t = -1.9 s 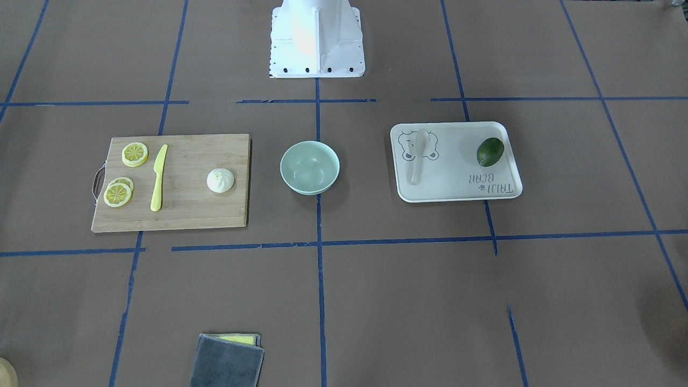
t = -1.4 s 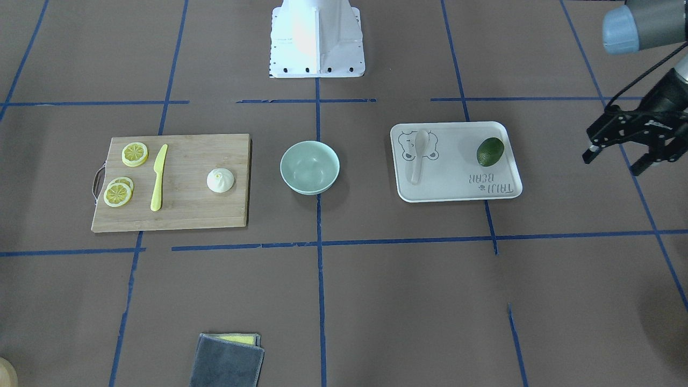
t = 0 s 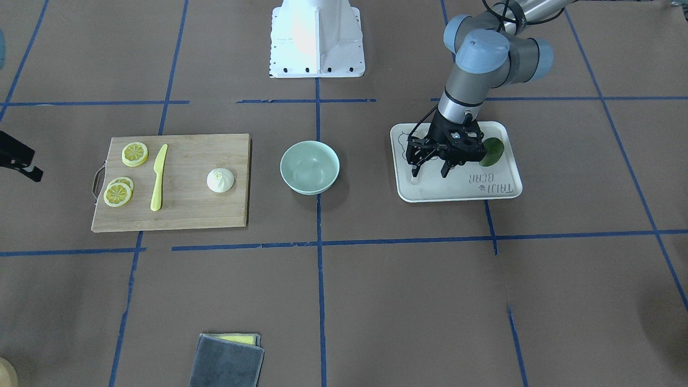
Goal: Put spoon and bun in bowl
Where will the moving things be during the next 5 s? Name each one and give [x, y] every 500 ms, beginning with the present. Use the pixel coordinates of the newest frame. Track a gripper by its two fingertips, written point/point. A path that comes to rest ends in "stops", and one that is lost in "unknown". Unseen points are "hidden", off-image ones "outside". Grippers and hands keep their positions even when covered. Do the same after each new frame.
white spoon: [418, 154] [418, 154] [418, 154] [418, 153] [420, 150] [415, 147] [396, 143] [378, 139] [355, 135] [345, 140] [335, 145]
robot's left gripper: [442, 175]/[414, 175] [430, 169]/[408, 168] [426, 166]/[406, 165] [425, 166]/[410, 166] [419, 164]/[413, 164] [425, 156]/[419, 156] [404, 153]/[398, 153] [372, 147]/[366, 148] [363, 146]/[356, 147] [361, 149]/[355, 149] [348, 153]/[342, 154]
robot's right gripper: [53, 177]/[8, 185] [104, 169]/[60, 175] [131, 167]/[89, 173] [146, 166]/[104, 172] [155, 165]/[114, 171] [164, 167]/[123, 174] [186, 176]/[146, 181] [235, 174]/[197, 178] [240, 177]/[205, 180] [227, 186]/[215, 187] [225, 186]/[218, 186]

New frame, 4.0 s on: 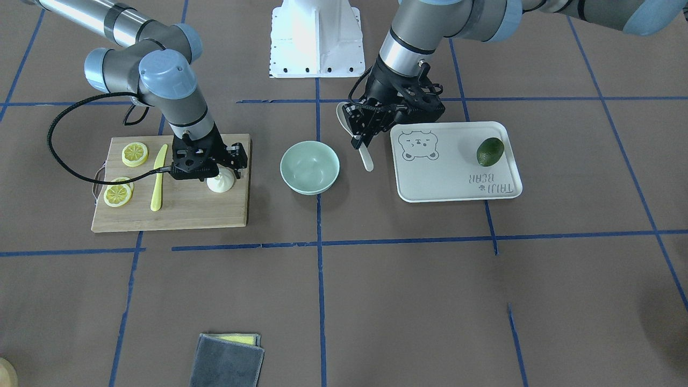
white spoon: [355, 134] [345, 140] [335, 145] [325, 150] [322, 168] [319, 181] stops
round white bun: [220, 180] [220, 181] [220, 182] [220, 184] [223, 180] [231, 176] [254, 171] [277, 166] [297, 161] [306, 157] [316, 154]
robot's left gripper: [362, 146]/[356, 147] [361, 149]/[355, 149] [348, 153]/[342, 154] [333, 162]/[327, 163] [327, 170]/[322, 171] [332, 172]/[315, 175] [350, 174]/[315, 178] [396, 181]/[357, 181] [460, 184]/[416, 182] [507, 192]/[460, 189] [535, 197]/[486, 194]
robot's right gripper: [240, 177]/[205, 180] [227, 186]/[215, 187] [225, 185]/[218, 186] [227, 183]/[222, 184] [229, 179]/[224, 179] [232, 174]/[226, 175] [249, 166]/[243, 167] [283, 158]/[278, 159] [304, 160]/[298, 162] [311, 159]/[301, 162] [326, 149]/[287, 159]

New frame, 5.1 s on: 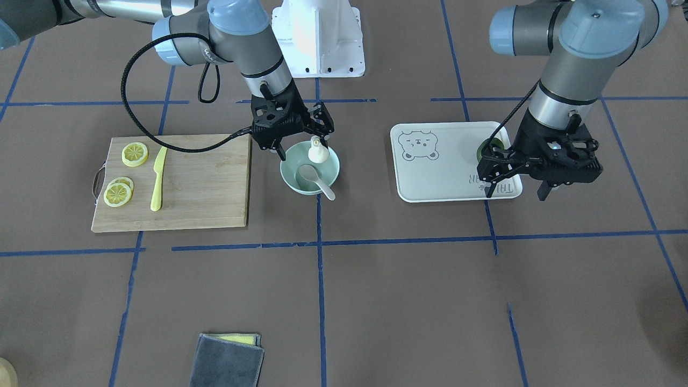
round white bun: [318, 153] [313, 157] [308, 160] [302, 164] stops
robot's left gripper: [539, 197]/[490, 194] [552, 198]/[503, 195] [584, 201]/[533, 197] [640, 193]/[587, 189] outside/[660, 173] outside outside outside outside outside outside
robot's right gripper: [327, 149]/[288, 159] [326, 149]/[287, 159] [326, 150]/[287, 159] [303, 161]/[262, 168] [217, 167]/[170, 175] [58, 162]/[5, 176] outside outside outside outside outside

